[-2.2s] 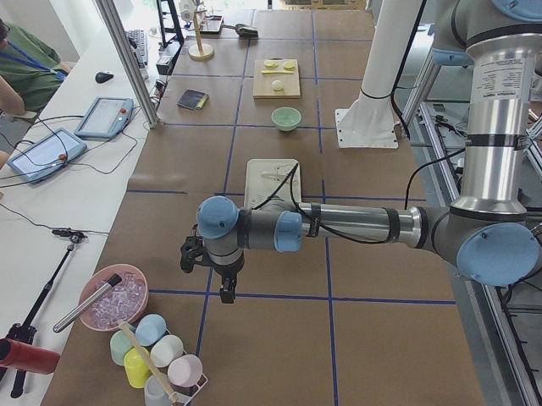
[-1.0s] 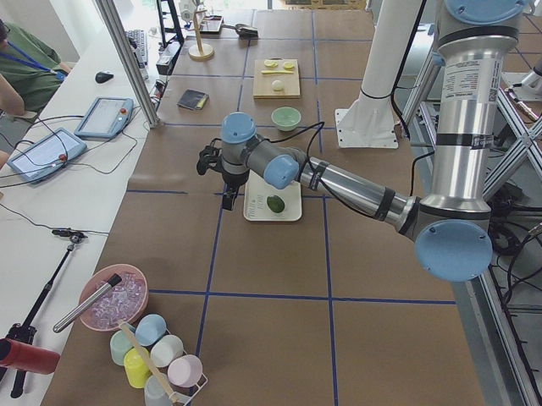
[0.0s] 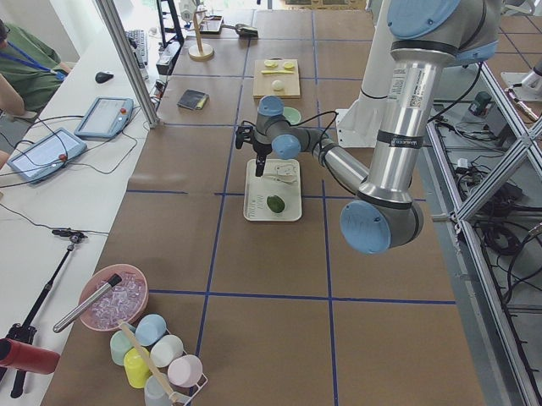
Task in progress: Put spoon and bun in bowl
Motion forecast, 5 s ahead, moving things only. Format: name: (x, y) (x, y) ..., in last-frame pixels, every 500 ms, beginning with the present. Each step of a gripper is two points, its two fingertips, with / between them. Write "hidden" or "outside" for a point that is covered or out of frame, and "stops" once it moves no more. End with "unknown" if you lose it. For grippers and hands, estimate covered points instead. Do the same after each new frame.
white spoon: (279, 177) (279, 177) (279, 177) (278, 176) (276, 172) (275, 168) (271, 154) (267, 136) (265, 132) (265, 127) (271, 124)
robot's left gripper: (258, 176)/(261, 159) (267, 178)/(268, 164) (271, 180)/(272, 169) (272, 180)/(273, 171) (272, 176)/(272, 173) (269, 170)/(269, 167) (262, 152)/(262, 149) (260, 137)/(260, 134) (260, 134)/(259, 131) (259, 130)/(259, 126) (265, 120)/(264, 117)
robot's right gripper: (259, 5)/(260, 0) (260, 10)/(261, 6) (260, 16)/(263, 12) (261, 21)/(263, 17) (261, 28)/(264, 24) (263, 45)/(266, 40) (270, 70)/(272, 63) (274, 83)/(276, 74) (276, 86)/(277, 79) (276, 86)/(277, 82) (276, 81)/(276, 80)

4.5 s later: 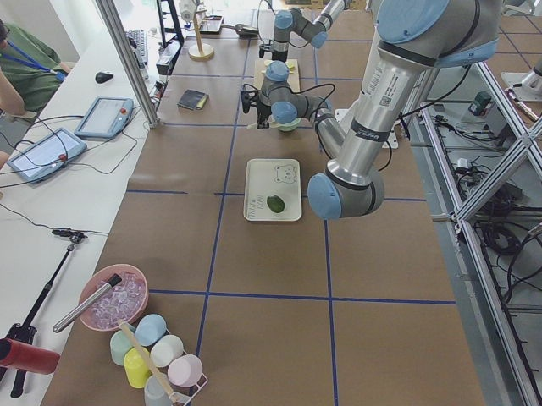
white spoon: (265, 127) (271, 124) (277, 121) (280, 120) (280, 120) hidden hidden hidden hidden (280, 120) (280, 120)
robot's left gripper: (260, 129)/(259, 126) (266, 119)/(265, 116) (272, 117)/(271, 114) (267, 122)/(263, 105) (247, 133)/(248, 115) (230, 145)/(233, 128) (228, 148)/(230, 130) (226, 149)/(229, 131) (214, 160)/(220, 143) (196, 197)/(208, 179) (195, 242)/(211, 221)
robot's right gripper: (276, 85)/(277, 82) (275, 80)/(276, 79) (272, 74)/(272, 74) (270, 75)/(270, 74) (275, 88)/(275, 87) (283, 107)/(283, 106) (285, 109)/(285, 106) (273, 94)/(274, 88) (260, 62)/(260, 54) (260, 38)/(257, 29) (260, 16)/(257, 9)

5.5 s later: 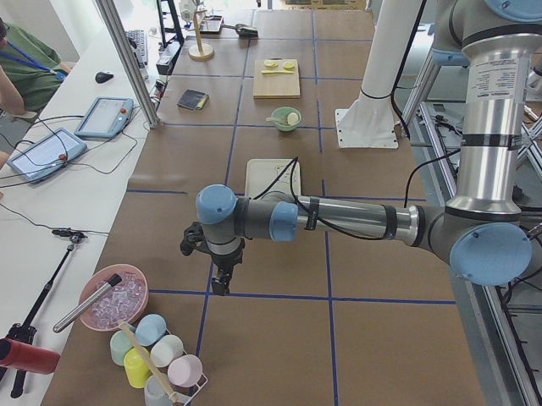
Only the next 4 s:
robot's left gripper: (226, 290)/(238, 263) (236, 300)/(246, 272) stops
robot's right gripper: (260, 7)/(259, 3) (264, 5)/(263, 1) (268, 3)/outside stops

